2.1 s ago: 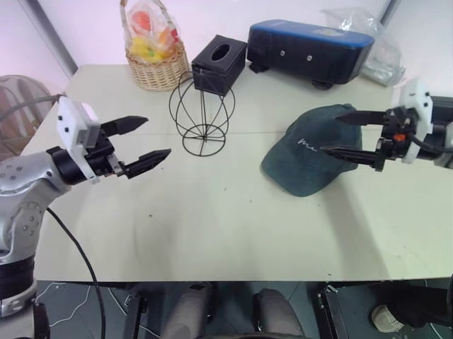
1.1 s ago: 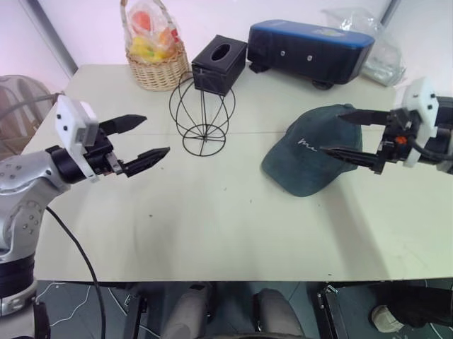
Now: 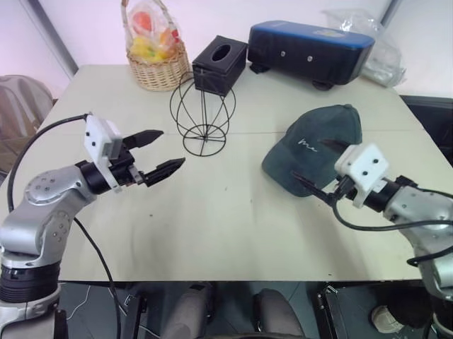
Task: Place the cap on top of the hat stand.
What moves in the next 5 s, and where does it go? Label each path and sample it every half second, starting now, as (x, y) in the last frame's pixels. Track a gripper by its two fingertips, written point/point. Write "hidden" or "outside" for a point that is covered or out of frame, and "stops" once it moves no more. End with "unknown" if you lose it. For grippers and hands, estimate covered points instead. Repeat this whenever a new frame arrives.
dark teal baseball cap: (314, 148) (314, 148) (314, 148) (314, 148) (315, 147) (315, 147) (312, 147) (314, 148) (317, 146) (321, 143) (324, 140)
left gripper: (163, 132)/(185, 159) (160, 132)/(183, 159) (156, 131)/(179, 158) stops
right gripper: (319, 141)/(291, 172) (308, 154)/(284, 181) (300, 162)/(278, 187) (301, 165)/(280, 190) (312, 166)/(290, 189) (316, 170)/(293, 192) (312, 170)/(288, 191) (311, 167)/(286, 186) (314, 169)/(296, 183) (317, 171)/(307, 179) (321, 171)/(316, 175)

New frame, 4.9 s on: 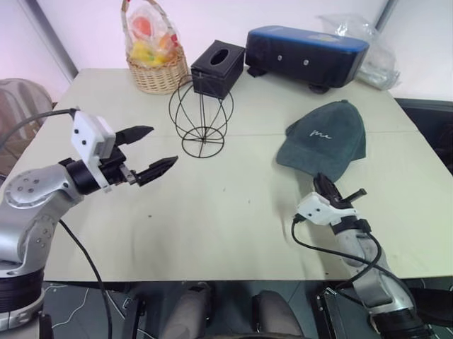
dark teal baseball cap: (323, 141) (324, 136) (326, 110) (307, 37) (225, 31) (203, 53) (192, 66) (192, 75) (193, 79) (194, 85) (193, 86)
left gripper: (154, 129)/(178, 157) (154, 128)/(178, 156) (152, 124)/(178, 150) (134, 124)/(162, 142) (117, 136)/(146, 148) (111, 140)/(141, 153) stops
right gripper: (320, 173)/(315, 177) (323, 165)/(319, 168) (328, 140)/(324, 143) (318, 79)/(312, 85) (249, 74)/(244, 78) (225, 95)/(221, 99) (210, 103)/(206, 108) (208, 111)/(205, 116) (209, 114)/(205, 119) (215, 115)/(200, 140) (233, 115)/(215, 143)

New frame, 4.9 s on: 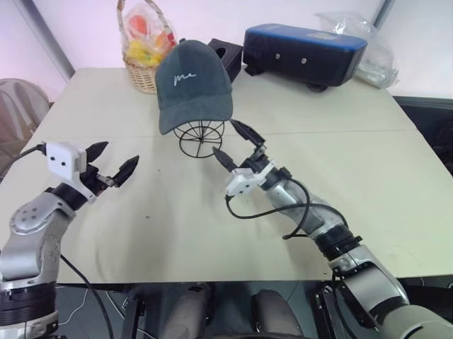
dark teal baseball cap: (193, 86) (193, 86) (194, 86) (193, 87) (193, 93) (192, 97) (189, 97) (188, 100) (188, 103) stops
right gripper: (230, 119)/(212, 147) (244, 99)/(224, 127) (235, 104)/(224, 122) (225, 112)/(222, 119) (224, 124)/(222, 129) (218, 132)/(216, 137) (213, 134)/(211, 140) (212, 140)/(210, 145) (213, 144)/(211, 149) (216, 145)/(208, 154) (218, 146)/(207, 159)

